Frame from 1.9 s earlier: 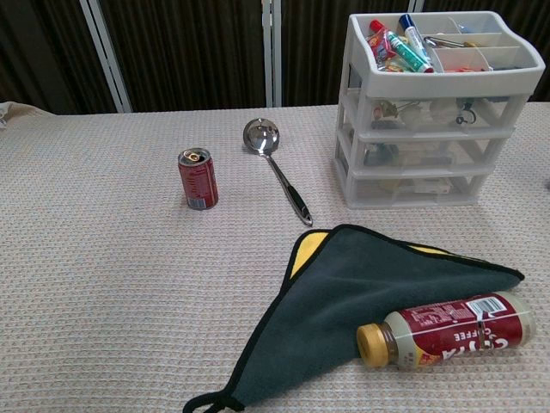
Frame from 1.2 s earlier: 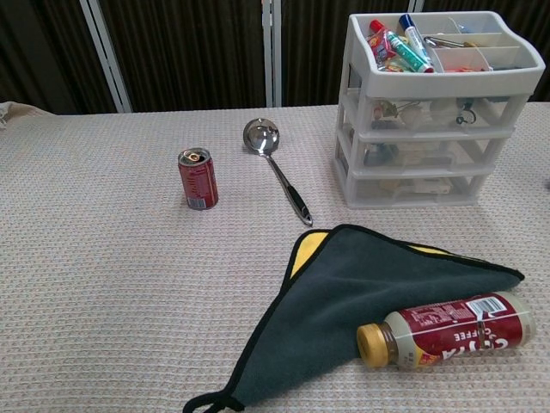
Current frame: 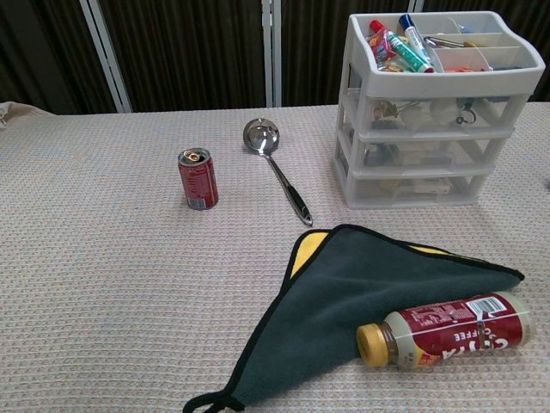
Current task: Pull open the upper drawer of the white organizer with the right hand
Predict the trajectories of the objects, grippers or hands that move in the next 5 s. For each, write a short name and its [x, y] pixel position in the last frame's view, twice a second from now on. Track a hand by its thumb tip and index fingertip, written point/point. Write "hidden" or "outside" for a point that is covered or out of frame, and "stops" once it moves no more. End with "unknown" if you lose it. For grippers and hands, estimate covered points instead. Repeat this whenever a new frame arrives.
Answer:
right hand: outside [528, 161]/[506, 112] [482, 171]/[465, 138] [461, 156]/[448, 134] [445, 149]/[436, 130] [434, 149]/[429, 130] [423, 149]/[420, 129] [415, 146]/[411, 129] [417, 147]/[410, 130] [423, 159]/[410, 143] [444, 157]/[427, 121]

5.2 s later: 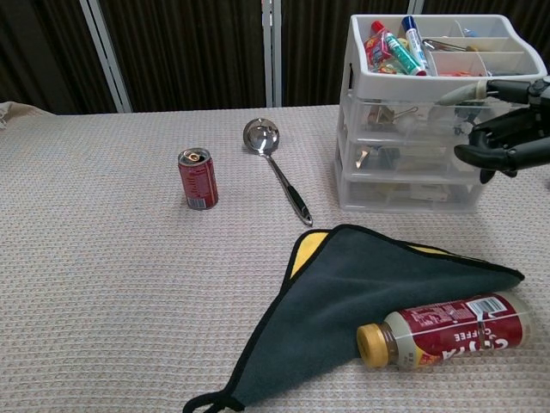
clear plastic drawer: [432, 103] [433, 104] [434, 105] [435, 111] [438, 119] [445, 129] [451, 138] [453, 144] stops
white keychain with ring: [443, 117] [444, 117] [446, 120] [451, 126] [457, 133] [466, 143] [475, 153] [476, 160] stops
right hand: [456, 151]/[439, 102] [483, 148]/[470, 94] [489, 155]/[478, 110] [489, 150]/[483, 126] [498, 156]/[491, 135] [512, 169]/[504, 147] [527, 182]/[518, 158] [531, 197]/[516, 139] [542, 187]/[530, 107] [542, 164]/[533, 96] [529, 144]/[520, 95]

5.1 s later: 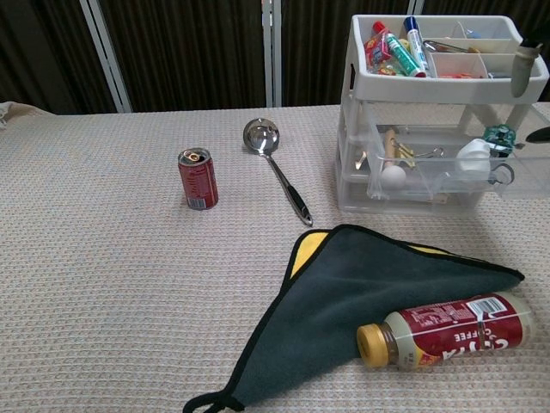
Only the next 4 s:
white keychain with ring: [475, 162] [475, 162] [476, 162] [476, 161] [476, 160] [473, 153] [502, 98] [547, 48] hidden
right hand: [527, 139]/[517, 95] [494, 146]/[486, 107] [481, 153]/[475, 117] [479, 155]/[473, 129] [477, 153]/[474, 141] [476, 140]/[475, 135] [506, 93]/[506, 82] [548, 56]/[548, 36] outside

